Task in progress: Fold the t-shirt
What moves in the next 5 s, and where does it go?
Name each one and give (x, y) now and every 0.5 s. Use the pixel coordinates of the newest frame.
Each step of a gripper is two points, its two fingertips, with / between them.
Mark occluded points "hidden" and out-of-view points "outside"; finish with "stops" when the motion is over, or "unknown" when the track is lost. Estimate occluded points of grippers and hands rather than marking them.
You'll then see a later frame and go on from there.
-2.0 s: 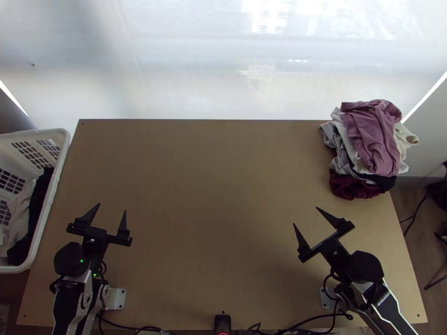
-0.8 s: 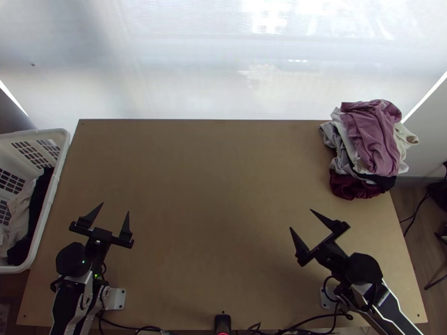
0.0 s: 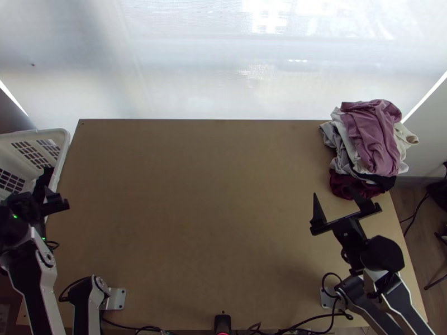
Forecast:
white printed t-shirt: hidden (15, 217) (15, 217) (15, 217) (15, 217) (15, 217) (15, 215) (18, 208) (49, 205) (124, 216) (155, 214)
robot's left gripper: (16, 193)/(50, 186) outside/(1, 200) outside/(9, 210) outside/(14, 212) (12, 216)/(29, 213) (18, 214)/(23, 213) (21, 215)/(21, 215) (12, 190)/(12, 190) (48, 169)/(48, 169) (137, 192)/(137, 192) (215, 197)/(215, 197)
robot's right gripper: (311, 194)/(342, 179) (320, 147)/(356, 130) (312, 130)/(347, 115) (310, 132)/(344, 116) (307, 130)/(341, 113) (306, 130)/(339, 113) (304, 132)/(337, 114) (298, 130)/(331, 111) (297, 132)/(330, 113) (299, 143)/(330, 124) (321, 153)/(354, 136)

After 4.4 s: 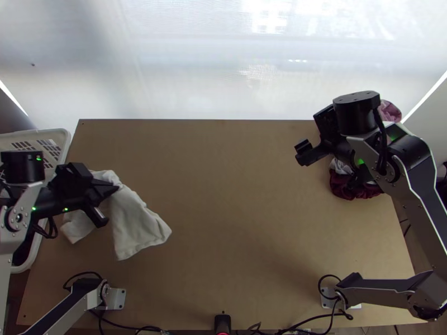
white printed t-shirt: (117, 216) (149, 214) (181, 212) (206, 211) (206, 211) (206, 211) (206, 211) (208, 214) (210, 217) (212, 220) (220, 218)
robot's left gripper: (120, 189)/(120, 189) (201, 195)/(201, 195) (242, 194)/(251, 214) (178, 159)/(195, 182) (141, 185)/(155, 206) (140, 193)/(152, 213) (144, 197)/(153, 211) (149, 203)/(149, 203) (134, 204)/(134, 204) (131, 226)/(131, 226) (183, 236)/(183, 236)
robot's right gripper: (298, 140)/(330, 121) (314, 152)/(346, 134) (339, 160)/(375, 146) (326, 171)/(358, 159) (270, 198)/(292, 179) (243, 233)/(258, 211) (239, 243)/(250, 224) (242, 236)/(243, 233) (254, 232)/(254, 232) (288, 189)/(288, 189) (271, 153)/(271, 153)

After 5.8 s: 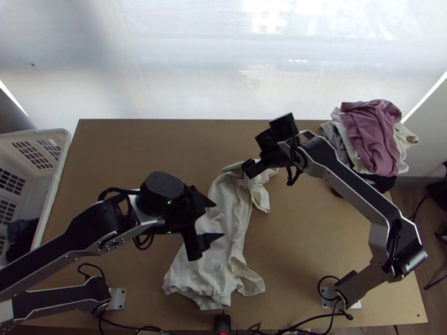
white printed t-shirt: (218, 239) (218, 239) (218, 239) (218, 239) (218, 239) (220, 239) (226, 239) (229, 239) (230, 234) (233, 225) (236, 203)
robot's left gripper: (216, 206)/(225, 237) (173, 170)/(186, 193) (186, 160)/(200, 180) (198, 152)/(212, 171) (209, 144)/(224, 164) (215, 151)/(228, 170) (245, 159)/(254, 182) (258, 166)/(265, 190) (256, 166)/(259, 176) (239, 147)/(239, 147) (187, 110)/(187, 110)
robot's right gripper: (239, 168)/(259, 155) (246, 209)/(263, 189) (250, 264)/(261, 238) (241, 275)/(249, 251) (239, 269)/(242, 260) (254, 247)/(254, 247) (271, 243)/(271, 243) (275, 242)/(275, 241) (277, 241)/(277, 240) (278, 238)/(279, 238) (296, 205)/(296, 205)

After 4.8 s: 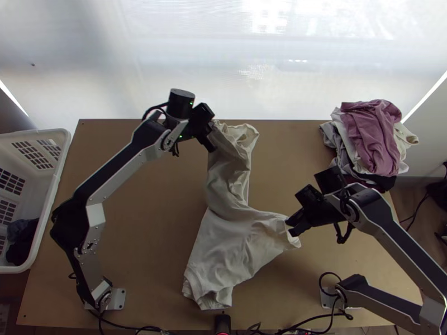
white printed t-shirt: (234, 220) (239, 178) (223, 153) (210, 198) (210, 222) (207, 230) stops
robot's left gripper: (212, 123)/(212, 123) (143, 96)/(143, 96) (90, 92)/(90, 92) (95, 168)/(95, 168) (110, 228)/(111, 228) (104, 218)/(124, 240) (138, 220)/(148, 247) (158, 231)/(155, 256) (157, 218)/(153, 239) (154, 225)/(152, 236) (152, 234)/(152, 234)
robot's right gripper: (285, 223)/(286, 223) (324, 168)/(324, 168) (341, 128)/(342, 127) (301, 203)/(301, 203) (294, 262)/(294, 262) (288, 271)/(289, 271) (286, 275)/(291, 266) (287, 273)/(292, 265) stops

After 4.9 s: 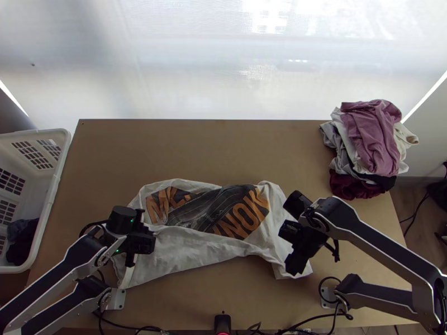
white printed t-shirt: (207, 231) (207, 230) (207, 229) (204, 223) (197, 202) (192, 195) (192, 200) (201, 224) (210, 247) (203, 230) (205, 188)
robot's left gripper: (152, 234)/(152, 234) (151, 224)/(151, 224) (148, 222)/(148, 222) (138, 204)/(138, 204) (114, 160)/(114, 160) (52, 130)/(52, 130) (9, 158)/(9, 158) outside outside outside (44, 114)/(44, 114)
robot's right gripper: (286, 274)/(292, 262) (281, 284)/(290, 261) (263, 271)/(272, 252) (270, 243)/(270, 242) (282, 204)/(282, 204) (303, 181)/(303, 181) (348, 171)/(348, 171) (408, 186)/(409, 186) (423, 206)/(423, 206) (380, 195)/(381, 194) (334, 131)/(334, 131)

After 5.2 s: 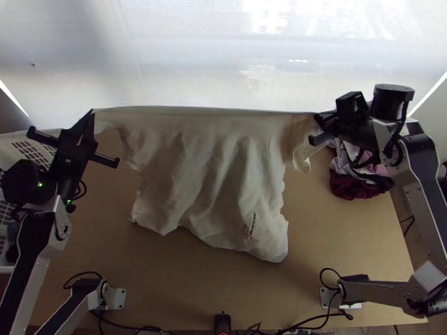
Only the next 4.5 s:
white printed t-shirt: (210, 172) (218, 173) (220, 182) stops
robot's left gripper: (70, 105)/(70, 105) (110, 104)/(110, 104) (139, 122)/(144, 125) (150, 120)/(166, 138) (146, 163)/(157, 186) (148, 206)/(151, 229) (150, 212)/(152, 233) (151, 207)/(154, 227) (153, 201)/(156, 220) (151, 197)/(154, 216)
robot's right gripper: (332, 114)/(332, 114) (325, 107)/(327, 106) (306, 119)/(311, 117) (280, 146)/(295, 137) (279, 204)/(294, 187) (279, 241)/(290, 221) (279, 250)/(289, 230) (264, 242)/(275, 223) (260, 239)/(271, 222) (263, 245)/(273, 227)

